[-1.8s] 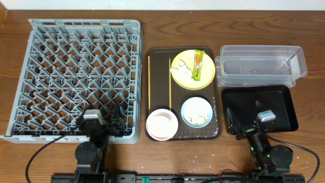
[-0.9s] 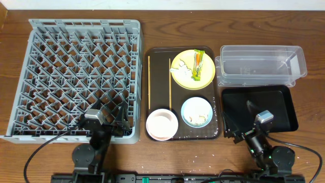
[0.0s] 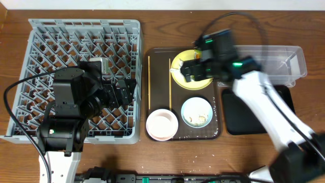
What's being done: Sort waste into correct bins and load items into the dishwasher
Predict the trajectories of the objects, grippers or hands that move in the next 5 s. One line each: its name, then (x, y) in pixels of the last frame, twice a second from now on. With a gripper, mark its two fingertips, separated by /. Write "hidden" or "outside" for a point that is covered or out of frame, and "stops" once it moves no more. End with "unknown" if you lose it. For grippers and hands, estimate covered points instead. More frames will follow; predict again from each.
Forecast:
crumpled white napkin: (182, 70) hidden hidden (197, 65) (214, 63) (240, 66) (240, 66) (240, 66) hidden hidden (240, 66)
green and orange snack wrapper: (198, 65) (195, 67) (200, 66) (202, 66) (200, 68) (200, 68) (200, 68) (227, 65) hidden hidden (243, 63)
robot's left gripper: (114, 73)/(138, 75) (114, 73)/(138, 75) (114, 73)/(138, 75) (114, 73)/(138, 75) (114, 73)/(138, 75) (114, 73)/(138, 75) (114, 73)/(138, 75) (114, 73)/(138, 75) (114, 74)/(138, 76) (115, 85)/(139, 87) (117, 93)/(138, 95)
robot's right gripper: (182, 69)/(204, 66) (185, 71)/(185, 71) (191, 65)/(199, 65) (192, 68)/(195, 68) (225, 55)/(225, 55) (207, 57)/(217, 58) (196, 71)/(199, 71) (227, 56)/(227, 56) (227, 55)/(235, 59) (193, 93)/(204, 92) (162, 123)/(171, 118)

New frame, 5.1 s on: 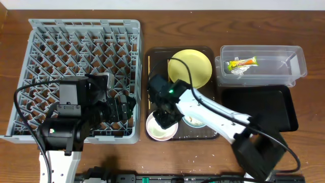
white cup: (161, 126) (163, 93) (156, 88) (150, 93) (122, 97) (82, 116) hidden hidden hidden hidden hidden
light blue bowl: (197, 112) (197, 112) (197, 112) (197, 112) (197, 112) (197, 112) (197, 112) (198, 111) (216, 103) (242, 100) (243, 95)
rice and food scraps: (197, 115) (197, 115) (197, 115) (197, 115) (197, 115) (197, 115) (197, 115) (198, 114) (218, 108) (249, 116) (247, 116)
robot's left gripper: (117, 93)/(138, 95) (127, 82)/(144, 87) (146, 86)/(149, 96) (149, 89)/(152, 95) (96, 101)/(110, 92) (48, 120)/(57, 103) (70, 100)/(88, 85) (104, 95)/(126, 93) (102, 95)/(125, 93) stops
robot's right gripper: (164, 125)/(166, 123) (176, 90)/(176, 90) (153, 85)/(153, 85) (150, 88)/(154, 78) (179, 86)/(191, 81) (173, 93)/(187, 86) (182, 102)/(197, 102) (182, 113)/(182, 113) (205, 94)/(205, 94) (239, 97)/(239, 97) (242, 95)/(242, 95)

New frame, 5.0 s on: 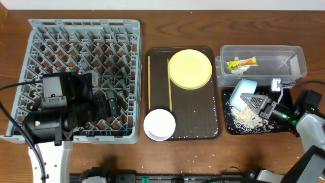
light blue bowl: (243, 95) (244, 92) (228, 101) (213, 110) (204, 115) stops
wooden chopstick: (170, 85) (170, 85) (170, 85) (170, 85) (170, 85) (170, 85) (166, 84) (150, 78) (130, 70) (129, 72) (129, 74)
robot's left gripper: (101, 95)/(124, 93) (101, 95)/(124, 93) (102, 94)/(125, 92) (132, 83)/(152, 86) (160, 82)/(176, 87) (170, 86)/(178, 88) (168, 88)/(169, 88) (156, 71)/(157, 71) (130, 69)/(137, 70) (157, 72)/(165, 74) (154, 79)/(161, 80)
robot's right gripper: (242, 95)/(242, 95) (243, 92)/(243, 92) (218, 98)/(218, 98) (188, 121)/(197, 119) (207, 92)/(224, 94) (206, 97)/(223, 99) (205, 98)/(220, 100) stops

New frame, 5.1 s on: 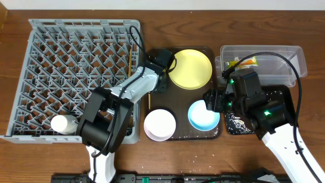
light blue bowl: (204, 115) (204, 115) (204, 115) (204, 115) (204, 115) (204, 115) (204, 115) (199, 113) hidden (87, 55) (100, 57)
wooden chopstick: (149, 82) (149, 82) (154, 83) (154, 83) (147, 84) (128, 85) (128, 91) stops
robot's left gripper: (154, 79)/(161, 81) (154, 79)/(162, 80) (159, 80)/(166, 81) (157, 79)/(162, 79) (157, 74)/(158, 74) (130, 72)/(134, 72) (179, 89)/(189, 92) (195, 106)/(197, 107) (152, 71)/(153, 71) (79, 46)/(80, 46) (100, 51)/(100, 51)
robot's right gripper: (204, 96)/(220, 98) (204, 97)/(220, 98) (205, 97)/(221, 99) (204, 96)/(220, 98) (204, 96)/(220, 97) (204, 96)/(220, 97) (212, 97)/(232, 104) (241, 93)/(262, 110) stops

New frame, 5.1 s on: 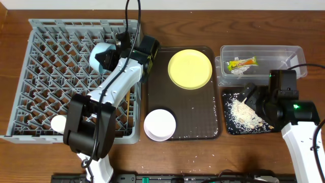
light blue bowl: (103, 57) (107, 64) (112, 71) (113, 73) stops
pale pink bowl: (159, 125) (159, 125) (159, 125) (161, 124) (167, 122) (170, 121) (165, 121) (170, 120) (184, 118) (183, 118) (165, 115)
robot's left gripper: (100, 52)/(100, 53) (99, 64)/(107, 66) (111, 69)/(127, 71) (158, 108)/(165, 110) (179, 116)/(188, 120) (163, 117)/(164, 118) (125, 92)/(126, 92) (165, 112)/(166, 112) (187, 115)/(193, 117) (170, 112)/(177, 114) (158, 109)/(159, 109)

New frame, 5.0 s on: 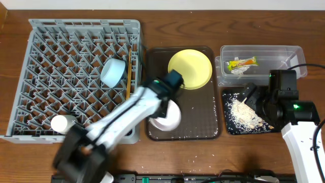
pale pink bowl: (165, 115) hidden (85, 93) (88, 95) (87, 96) (86, 98) (86, 97) (87, 97) (91, 97) (83, 91) (87, 96)
robot's left gripper: (158, 109)/(159, 109) (82, 80)/(83, 80) (83, 94)/(83, 94) (86, 93)/(86, 93) (84, 90)/(85, 90) (83, 97)/(84, 97) (83, 95)/(84, 95) (84, 95)/(85, 95) (89, 95)/(90, 95) (81, 88)/(81, 88) (85, 93)/(86, 93)

